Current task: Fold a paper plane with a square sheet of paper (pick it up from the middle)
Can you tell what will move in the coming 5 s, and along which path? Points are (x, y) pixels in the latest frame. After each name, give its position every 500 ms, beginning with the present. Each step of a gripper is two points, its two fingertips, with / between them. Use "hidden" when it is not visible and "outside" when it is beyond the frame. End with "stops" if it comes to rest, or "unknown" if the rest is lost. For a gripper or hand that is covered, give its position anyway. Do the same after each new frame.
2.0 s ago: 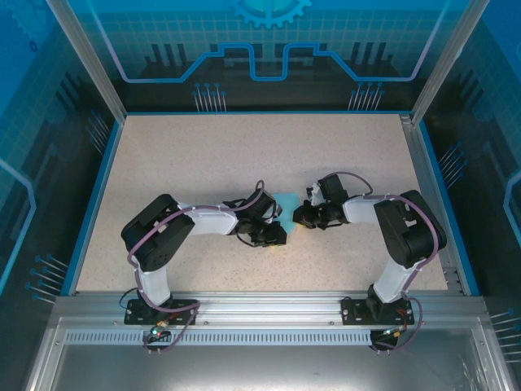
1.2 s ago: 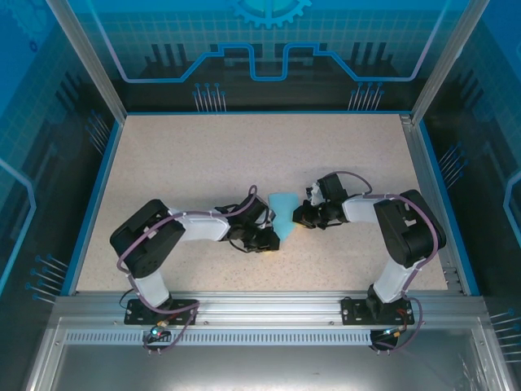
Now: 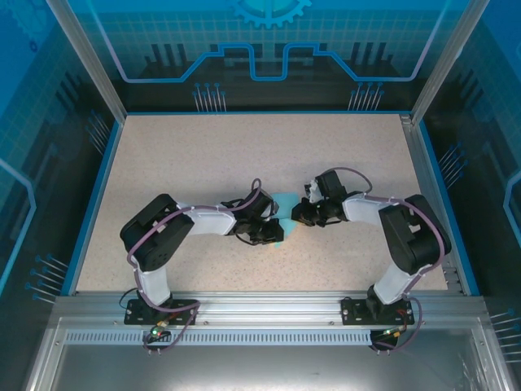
robot's left gripper: (280, 240)/(282, 240) (280, 240)/(281, 240) (280, 240)/(281, 239) (279, 240)/(279, 240) (275, 242)/(276, 242) (269, 243)/(273, 242) (284, 233)/(287, 232) (279, 240)/(282, 239) (264, 250)/(268, 249) (276, 226)/(280, 225) (269, 228)/(272, 227)
robot's right gripper: (291, 218)/(293, 219) (285, 230)/(286, 230) (292, 227)/(292, 228) (304, 211)/(305, 212) (284, 219)/(285, 219) (284, 225)/(285, 225) (284, 225)/(285, 225) (284, 225)/(285, 225) (284, 224)/(285, 225) (300, 207)/(306, 210) (296, 219)/(300, 221)

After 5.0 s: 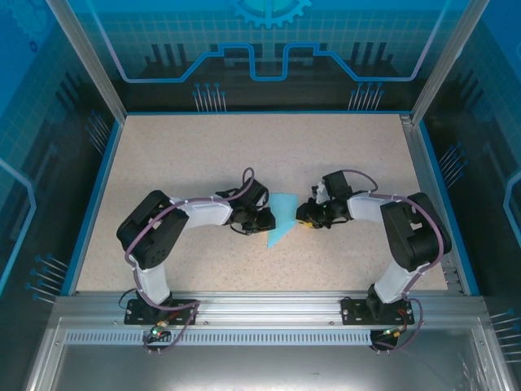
robot's right gripper: (296, 219)/(300, 221) (289, 217)/(290, 218) (293, 221)/(294, 222) (297, 217)/(299, 219) (300, 215)/(304, 218) (295, 218)/(301, 222) (292, 215)/(297, 219) (294, 215)/(300, 219) (293, 217)/(299, 221) (294, 218)/(300, 223) (291, 215)/(297, 220)

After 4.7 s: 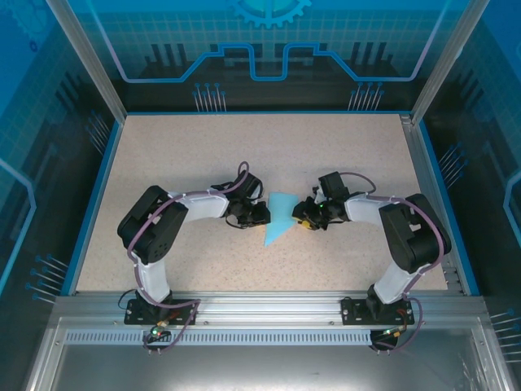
robot's left gripper: (265, 223)/(268, 222) (265, 223)/(267, 223) (260, 220)/(269, 218) (268, 229)/(282, 230) (267, 234)/(282, 237) (266, 234)/(279, 236) (266, 235)/(275, 237) (268, 236)/(273, 237) (270, 235)/(272, 236) (273, 231)/(274, 231) (272, 230)/(273, 230)
robot's right gripper: (293, 217)/(299, 222) (291, 214)/(296, 219) (288, 209)/(293, 213) (285, 202)/(291, 207) (284, 201)/(289, 206) (284, 202)/(288, 206) (284, 201)/(288, 205) (284, 201)/(288, 205) (290, 199)/(295, 203) (300, 209)/(305, 213) (289, 215)/(293, 217)

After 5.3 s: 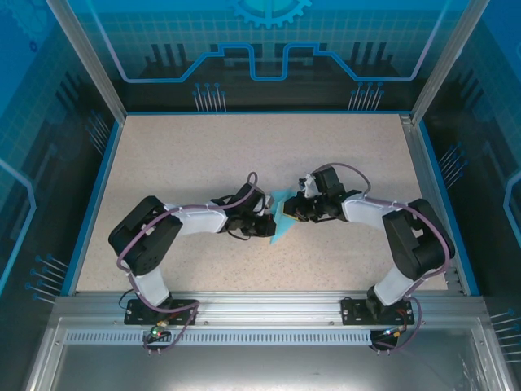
robot's right gripper: (282, 212)/(285, 213) (278, 209)/(280, 211) (277, 210)/(279, 212) (273, 208)/(275, 209) stops

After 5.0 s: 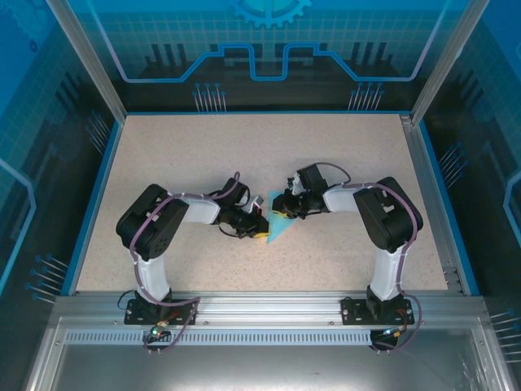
robot's left gripper: (269, 234)/(270, 234) (268, 237)/(270, 236) (267, 238)/(269, 237) (267, 240)/(268, 239) (266, 241)/(268, 241) (260, 246)/(263, 245) (264, 232)/(268, 230) (274, 226)/(277, 225) (270, 234)/(274, 232) (267, 237)/(271, 236) (274, 232)/(278, 231)

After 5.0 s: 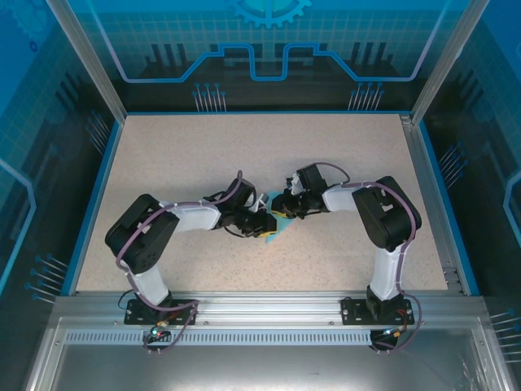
robot's left gripper: (274, 233)/(278, 231) (269, 242)/(273, 240) (266, 244)/(269, 243) (274, 230)/(277, 229) (266, 241)/(270, 240) (259, 237)/(261, 236) (272, 225)/(274, 223) (270, 228)/(271, 227) stops

